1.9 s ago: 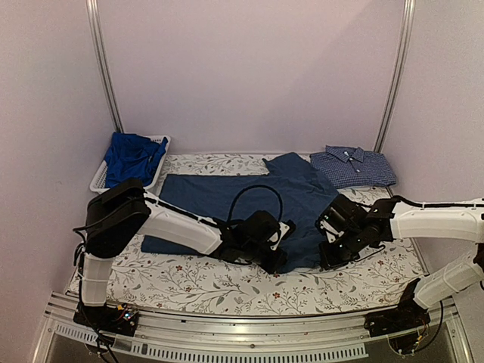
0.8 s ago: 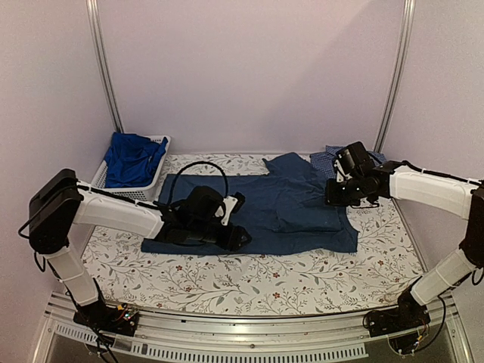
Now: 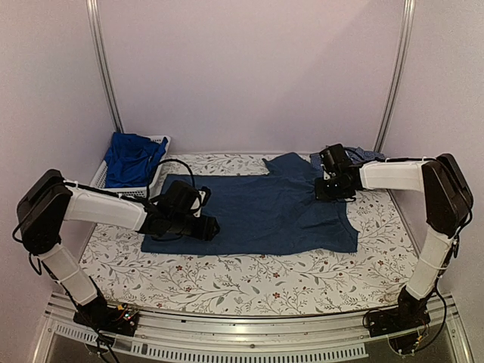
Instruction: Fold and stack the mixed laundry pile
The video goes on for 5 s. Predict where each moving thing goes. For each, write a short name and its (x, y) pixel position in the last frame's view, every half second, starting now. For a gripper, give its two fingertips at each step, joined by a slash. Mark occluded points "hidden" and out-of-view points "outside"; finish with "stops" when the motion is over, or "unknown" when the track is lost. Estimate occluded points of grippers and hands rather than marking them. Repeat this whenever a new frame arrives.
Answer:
robot's left gripper: (201, 226)/(218, 230) (184, 226)/(205, 227) (180, 233)/(200, 233) (185, 232)/(205, 232) stops
robot's right gripper: (323, 193)/(324, 193) (318, 198)/(334, 198) (312, 191)/(327, 191) (290, 205)/(301, 201) (288, 205)/(299, 201) (284, 207)/(293, 203) (284, 205)/(284, 205) (271, 205)/(279, 202) (299, 188)/(308, 187) (301, 201)/(310, 199) (304, 203)/(312, 202)

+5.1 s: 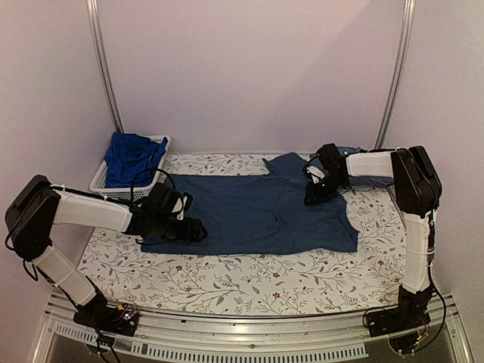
robot's left gripper: (188, 235)/(207, 235) (188, 235)/(207, 235) (188, 236)/(207, 235) (189, 235)/(208, 235) (190, 234)/(208, 234) (189, 234)/(208, 234) (190, 234)/(208, 234) (189, 234)/(208, 234) (189, 234)/(208, 234) (176, 229)/(197, 226) (168, 235)/(187, 228)
robot's right gripper: (305, 203)/(311, 202) (307, 199)/(308, 198) (310, 200)/(317, 198) (312, 200)/(319, 199) (316, 199)/(316, 199) (316, 197)/(318, 197) (317, 198)/(318, 198) (317, 196)/(318, 196) (318, 188)/(319, 188) (320, 198)/(333, 197) (316, 231)/(329, 234)

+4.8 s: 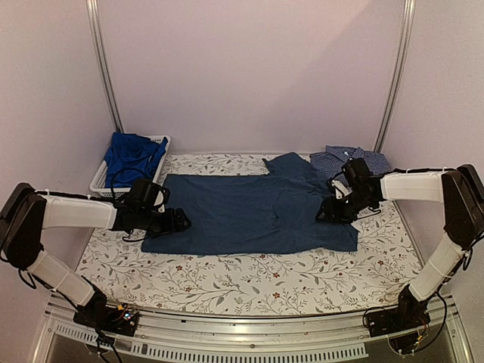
dark blue t-shirt: (256, 210) (255, 216) (255, 221) (255, 227) (250, 234) (249, 240) stops
robot's left gripper: (171, 230)/(191, 224) (161, 243)/(177, 233) (153, 259)/(170, 250) (167, 237)/(183, 230) (158, 254)/(169, 246) (155, 257)/(171, 247) (164, 204)/(185, 196) (174, 198)/(193, 192) (173, 201)/(192, 196) (166, 202)/(185, 197) (161, 200)/(179, 197)
robot's right gripper: (316, 219)/(329, 220) (320, 236)/(333, 241) (333, 250)/(348, 257) (317, 230)/(332, 235) (312, 235)/(326, 240) (314, 246)/(330, 252) (301, 169)/(316, 170) (299, 180)/(311, 180) (303, 183)/(312, 182) (310, 183)/(310, 183) (314, 176)/(314, 176)

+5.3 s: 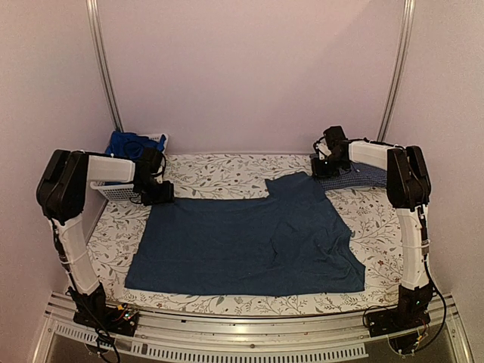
dark blue t-shirt: (250, 242) (250, 242) (250, 242) (250, 243) (254, 242) (265, 238) stops
robot's left gripper: (157, 202)/(173, 200) (156, 200)/(172, 198) (161, 201)/(180, 200) (168, 192)/(189, 191) (183, 228)/(203, 230) (189, 223)/(209, 224) (171, 196)/(188, 195) (168, 198)/(184, 198) (169, 193)/(181, 192) (175, 190)/(177, 189) (172, 190)/(177, 190)
robot's right gripper: (314, 176)/(314, 176) (313, 178)/(313, 178) (313, 171)/(313, 171) (308, 194)/(308, 194) (314, 208)/(315, 208) (323, 202)/(323, 203) (323, 192)/(324, 192) (323, 189)/(323, 189) (323, 187)/(323, 187) (322, 184)/(323, 184) (323, 171)/(323, 171)

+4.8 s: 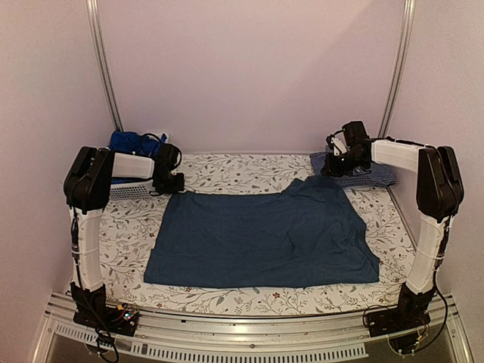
dark blue t-shirt: (266, 237) (266, 237) (266, 237) (266, 237) (266, 237) (266, 237) (266, 236) (265, 236) (265, 239) (264, 245) (264, 250)
robot's left gripper: (176, 189)/(176, 189) (169, 191)/(176, 190) (172, 193)/(174, 192) (174, 191)/(174, 191) (170, 193)/(176, 192) (173, 193)/(175, 193) (178, 189)/(178, 189) (171, 181)/(171, 181) (164, 191)/(164, 191) (156, 207)/(156, 207) (155, 220)/(155, 220)
robot's right gripper: (322, 172)/(323, 172) (323, 172)/(324, 172) (323, 173)/(323, 173) (323, 172)/(323, 172) (323, 170)/(323, 170) (323, 170)/(323, 170) (323, 166)/(323, 166) (328, 164)/(328, 164) (337, 181)/(338, 181) (348, 202)/(348, 202) (351, 218)/(352, 218)

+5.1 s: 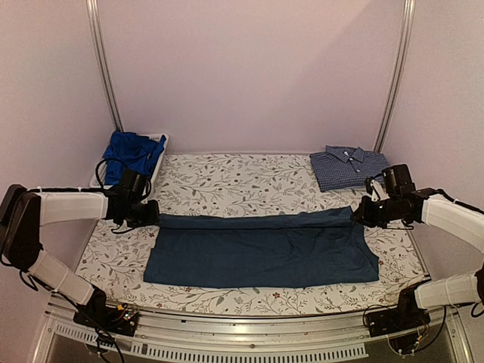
robot's left gripper: (156, 218)/(156, 218) (154, 223)/(158, 223) (161, 206)/(171, 204) (186, 207)/(198, 206) (187, 208)/(199, 208) (187, 209)/(199, 208) (186, 208)/(198, 208) (185, 208)/(198, 208) (183, 208)/(198, 207) (163, 212)/(179, 209) (148, 220)/(163, 215)
robot's right gripper: (351, 218)/(352, 218) (349, 228)/(352, 229) (342, 203)/(354, 208) (327, 207)/(338, 209) (321, 216)/(331, 218) (323, 222)/(323, 222) (315, 253)/(315, 253) (312, 248)/(324, 249) (296, 249)/(305, 249) (323, 216)/(333, 218) (348, 210)/(359, 214)

